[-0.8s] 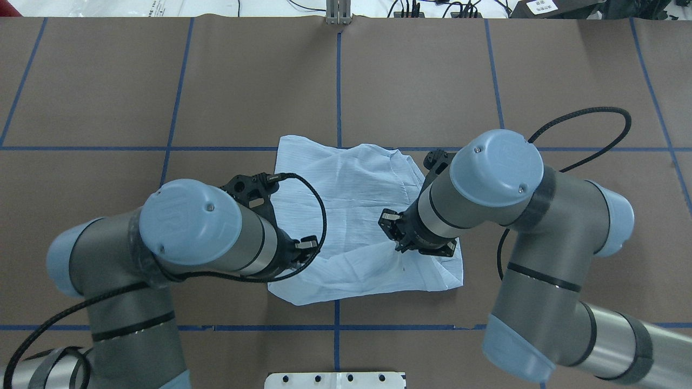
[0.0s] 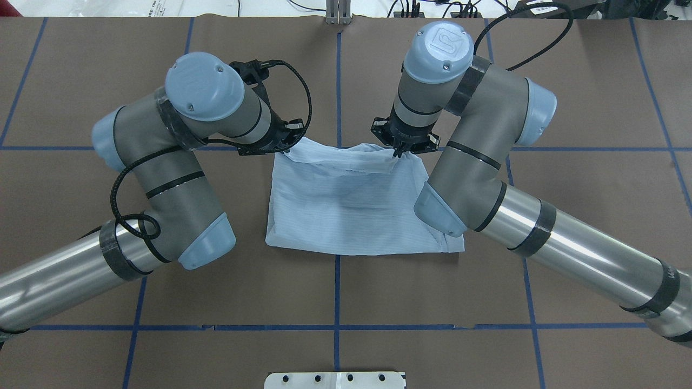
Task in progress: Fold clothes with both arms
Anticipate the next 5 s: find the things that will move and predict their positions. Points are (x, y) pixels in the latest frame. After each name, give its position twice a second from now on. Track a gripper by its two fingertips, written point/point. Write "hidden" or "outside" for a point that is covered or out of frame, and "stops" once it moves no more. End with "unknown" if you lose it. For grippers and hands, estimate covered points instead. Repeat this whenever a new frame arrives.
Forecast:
robot's left gripper: (285, 149)/(286, 149) (284, 139)/(285, 138) (287, 138)/(288, 138) (261, 132)/(290, 122) (216, 118)/(256, 108) (92, 81)/(136, 82) outside outside outside outside outside
robot's right gripper: (397, 154)/(397, 155) (390, 142)/(391, 142) (385, 137)/(392, 140) (372, 121)/(407, 132) (371, 112)/(411, 122) (473, 79)/(514, 78) (624, 80)/(662, 72) outside outside outside outside

